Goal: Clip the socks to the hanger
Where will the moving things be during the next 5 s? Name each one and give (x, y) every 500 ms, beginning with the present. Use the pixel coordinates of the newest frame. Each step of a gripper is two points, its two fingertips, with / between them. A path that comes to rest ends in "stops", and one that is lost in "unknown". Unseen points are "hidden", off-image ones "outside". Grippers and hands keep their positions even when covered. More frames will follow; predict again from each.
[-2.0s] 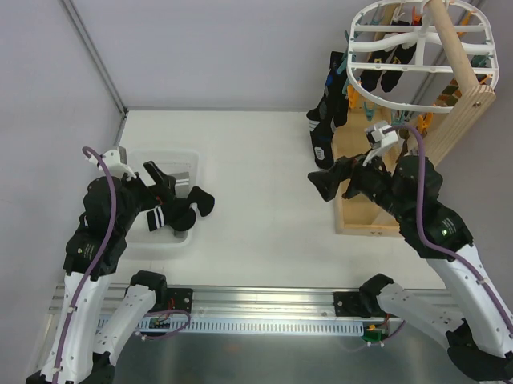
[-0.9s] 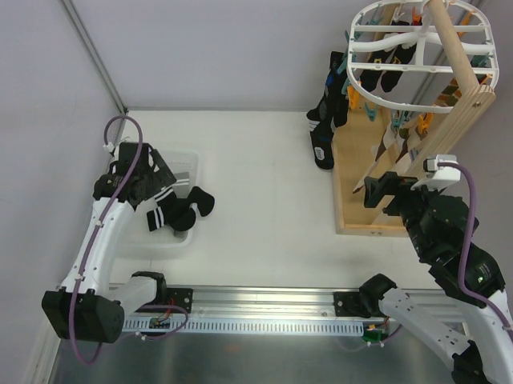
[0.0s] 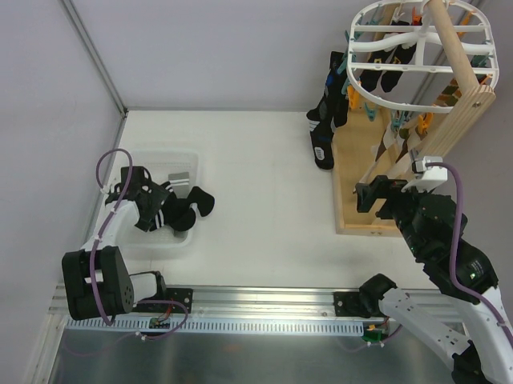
black sock with white stripes: (183, 208) (182, 206) (181, 204) (176, 188) (173, 168) (159, 181) (154, 202) (153, 207) stops
robot's left gripper: (152, 221)/(166, 199) (155, 218)/(163, 203) (154, 205)/(154, 205) (144, 148)/(145, 148) (151, 137)/(152, 137) (141, 162)/(149, 161) (163, 133)/(194, 135) (243, 125)/(262, 136) (249, 122)/(267, 134) (247, 126)/(265, 138) (245, 125)/(264, 137)
robot's right gripper: (358, 184)/(391, 185) (350, 183)/(383, 183) (347, 184)/(380, 183) (304, 182)/(329, 168) (297, 159)/(324, 145) (341, 159)/(374, 158) (358, 159)/(394, 160) (352, 133)/(384, 131) (347, 121)/(376, 121) (334, 112)/(363, 112) (319, 112)/(345, 114)

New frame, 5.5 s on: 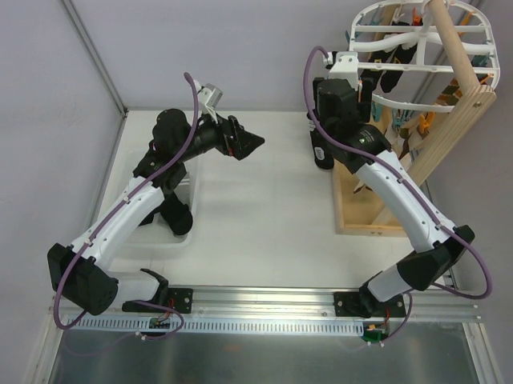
orange clothes clip: hidden hidden hidden hidden hidden hidden (386, 121) (381, 120) (375, 119) stops
robot's left gripper: (245, 127)/(264, 138) (245, 128)/(264, 139) (245, 129)/(264, 139) (245, 130)/(265, 140) (253, 137)/(271, 146) (292, 129)/(308, 139) (341, 103)/(357, 103) (355, 103)/(370, 97) (359, 117)/(371, 113) (364, 112)/(375, 110) (360, 121)/(372, 123)
robot's right gripper: (335, 98)/(363, 99) (334, 94)/(361, 94) (345, 96)/(368, 97) (355, 97)/(362, 97) (357, 108)/(365, 109) (374, 123)/(381, 124) (385, 133)/(392, 134) (380, 132)/(387, 132) (369, 131)/(375, 131) (368, 131)/(374, 131) (364, 132)/(370, 132)

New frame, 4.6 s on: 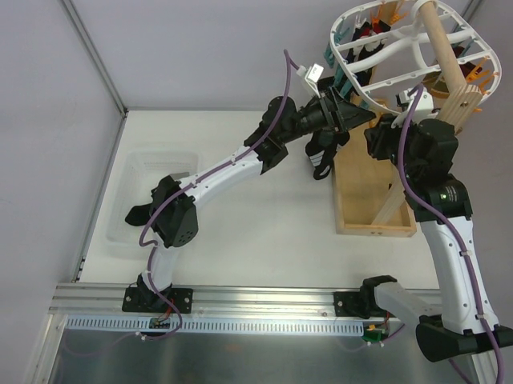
white round clip hanger: (415, 54) (416, 54) (417, 55) (419, 55) (426, 55) (425, 55) (425, 55) (425, 54) (425, 52) (423, 53) (419, 57)
orange clothes clip: (374, 119) (372, 118) (373, 117) (378, 115) (376, 111) (368, 107) (369, 107) (369, 107) (367, 107) (367, 113) (370, 116)
robot's left gripper: (364, 116)/(374, 114) (358, 119)/(369, 122) (356, 115)/(364, 122) (349, 110)/(356, 120) (359, 118)/(366, 131) (366, 115)/(376, 128) (372, 107)/(381, 118) (374, 111)/(379, 118) (376, 115)/(377, 117) (363, 111)/(365, 113) (367, 122)/(369, 124)
robot's right gripper: (366, 131)/(373, 131) (364, 132)/(370, 132) (356, 139)/(375, 137) (364, 140)/(386, 141) (374, 131)/(397, 134) (376, 124)/(399, 127) (376, 122)/(399, 126) (376, 121)/(399, 124) (375, 118)/(399, 122) (365, 109)/(389, 110) (340, 105)/(361, 105)

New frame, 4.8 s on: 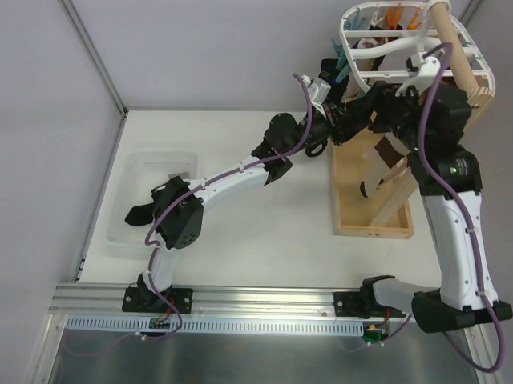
robot's left gripper: (368, 116)/(370, 118) (366, 121)/(368, 123) (366, 121)/(368, 123) (366, 122)/(368, 124) (366, 121)/(368, 122) (366, 120)/(368, 122) (363, 118)/(366, 121) (300, 131)/(316, 139) (156, 172)/(178, 160) (139, 204)/(154, 184) (151, 199)/(160, 180)
robot's right gripper: (349, 103)/(371, 102) (343, 104)/(366, 102) (353, 109)/(377, 108) (353, 112)/(374, 112) (354, 107)/(371, 109) (353, 102)/(368, 106) (361, 102)/(366, 104) (364, 103)/(369, 104) stops

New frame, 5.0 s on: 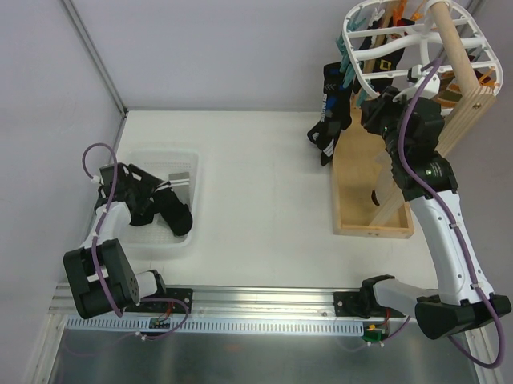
black sock with white stripes: (153, 207) (153, 207) (153, 207) (161, 191) (200, 167) (268, 183) (311, 147) (318, 153) (323, 153) (327, 152) (331, 159)
robot's left gripper: (151, 199)/(160, 180) (157, 196)/(163, 180) (160, 200)/(166, 185) (160, 185)/(160, 185) (194, 141)/(194, 141) (280, 157)/(280, 157) (320, 129)/(321, 130) (330, 129)/(331, 130) (338, 131)/(338, 132) (341, 130)/(341, 131) (345, 135)/(345, 135)

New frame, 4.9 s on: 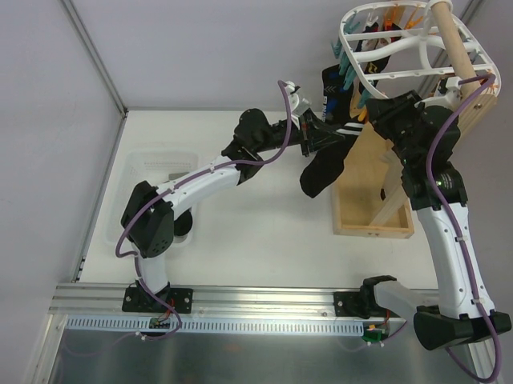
black sock with white stripes: (330, 160) (334, 156) (337, 153) (337, 157) (344, 160) (370, 148) (353, 160) (363, 155) (356, 161) (363, 158) (366, 158)
orange clothes clip: (364, 114) (364, 114) (364, 114) (365, 115) hidden hidden (375, 108) (375, 108) (377, 110) (379, 112) hidden
robot's left gripper: (345, 135)/(345, 135) (347, 133)/(348, 133) (348, 135)/(348, 135) (349, 135)/(349, 135) (344, 131)/(347, 143) (280, 128)/(298, 139) (195, 163)/(221, 160) (152, 192)/(175, 175) (142, 208)/(160, 186) (147, 206)/(163, 185) (169, 165)/(193, 153)
robot's right gripper: (370, 101)/(373, 104) (369, 101)/(373, 104) (371, 101)/(374, 104) (366, 98)/(377, 108) (360, 101)/(383, 115) (362, 115)/(393, 123) (365, 119)/(400, 122) (361, 121)/(396, 123) (359, 131)/(393, 132) (365, 134)/(400, 137) (372, 124)/(406, 129)

